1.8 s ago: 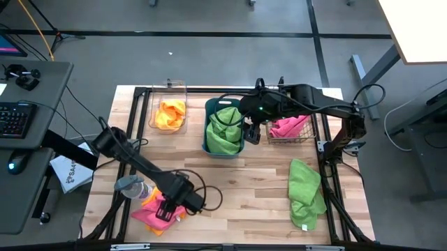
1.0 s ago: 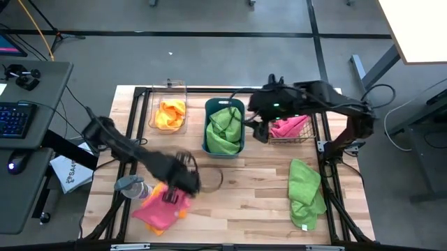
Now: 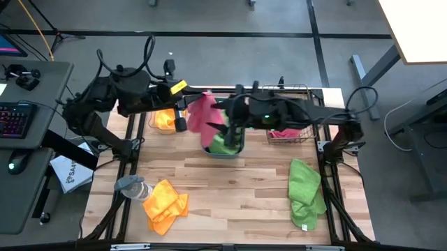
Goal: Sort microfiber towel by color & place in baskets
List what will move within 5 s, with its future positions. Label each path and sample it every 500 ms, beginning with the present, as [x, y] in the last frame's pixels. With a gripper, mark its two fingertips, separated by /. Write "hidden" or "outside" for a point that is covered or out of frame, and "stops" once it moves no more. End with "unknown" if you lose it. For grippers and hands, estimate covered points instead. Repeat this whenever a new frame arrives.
pink microfiber towel: [205, 117] [205, 109] [213, 109] [236, 112] [282, 99] [292, 106] [288, 112] [286, 117] [284, 117] stops
robot's left gripper: [206, 92]/[206, 92] [209, 88]/[209, 88] [212, 82]/[212, 82] [196, 79]/[199, 84] [182, 100]/[187, 108] [202, 116]/[204, 122] [200, 126]/[202, 133] [199, 126]/[201, 134] [198, 125]/[201, 133] [198, 122]/[200, 130] [197, 118]/[201, 126]
robot's right gripper: [208, 123]/[212, 107] [200, 116]/[206, 101] [200, 99]/[210, 85] [225, 94]/[225, 94] [286, 88]/[286, 88] [289, 88]/[289, 88] [286, 108]/[286, 108] [280, 104]/[289, 102] [281, 136]/[291, 131] [291, 184]/[303, 180] [291, 188]/[304, 184]

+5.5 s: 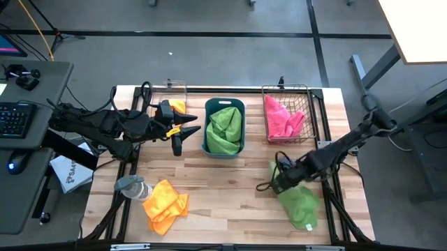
green microfiber towel: [296, 197] [230, 135] [223, 125] [224, 129] stops
orange microfiber towel: [165, 206] [165, 206] [165, 206] [165, 206] [165, 206] [165, 206] [165, 206] [165, 206] [175, 184] [192, 146] [176, 103]
robot's left gripper: [198, 118]/[201, 126] [196, 110]/[200, 119] [180, 105]/[182, 114] [177, 109]/[177, 118] [178, 115]/[179, 124] [196, 159]/[197, 167] [175, 179]/[174, 187] [168, 194]/[167, 201] [172, 193]/[171, 196] [185, 168]/[185, 168] [161, 86]/[161, 86]
robot's right gripper: [281, 185]/[281, 185] [237, 120]/[237, 120] [216, 120]/[216, 120] [217, 130]/[219, 129] [219, 131]/[225, 124] [241, 117]/[246, 108] [247, 122]/[254, 113] [250, 124]/[256, 114] [250, 123]/[257, 113] [250, 122]/[257, 112] [250, 119]/[258, 110]

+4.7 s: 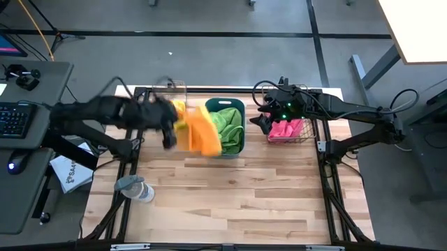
orange microfiber towel: [199, 131] [161, 85] [175, 103] [171, 109] stops
robot's left gripper: [186, 123]/[186, 123] [151, 85]/[151, 85] [172, 98]/[172, 98] [161, 106]/[161, 106] [179, 112]/[179, 112] [171, 114]/[171, 114] [171, 109]/[175, 114] [168, 100]/[174, 106] [170, 113]/[175, 118] [175, 95]/[180, 100] [178, 118]/[178, 120]
robot's right gripper: [250, 120]/[257, 111] [250, 119]/[258, 110] [250, 117]/[258, 109] [250, 117]/[258, 109] [250, 115]/[259, 108] [250, 115]/[259, 108] [250, 115]/[259, 108] [250, 115]/[259, 108] [247, 117]/[257, 110] [252, 106]/[260, 99] [260, 106]/[268, 99]

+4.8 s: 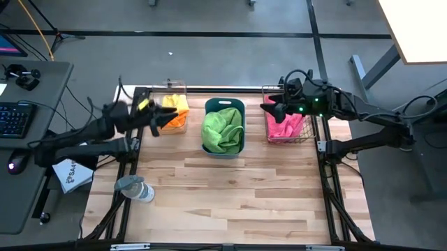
robot's left gripper: [178, 109]/[179, 113] [177, 127]/[177, 128] [178, 134]/[178, 134] [178, 134]/[178, 134] [178, 134]/[178, 134] [178, 134]/[178, 134] [173, 133]/[173, 133] [174, 139]/[174, 139] stops
robot's right gripper: [260, 105]/[268, 98] [263, 114]/[268, 108] [280, 139]/[280, 138] [283, 140]/[283, 140] [284, 140]/[284, 140] [280, 144]/[280, 144] stops

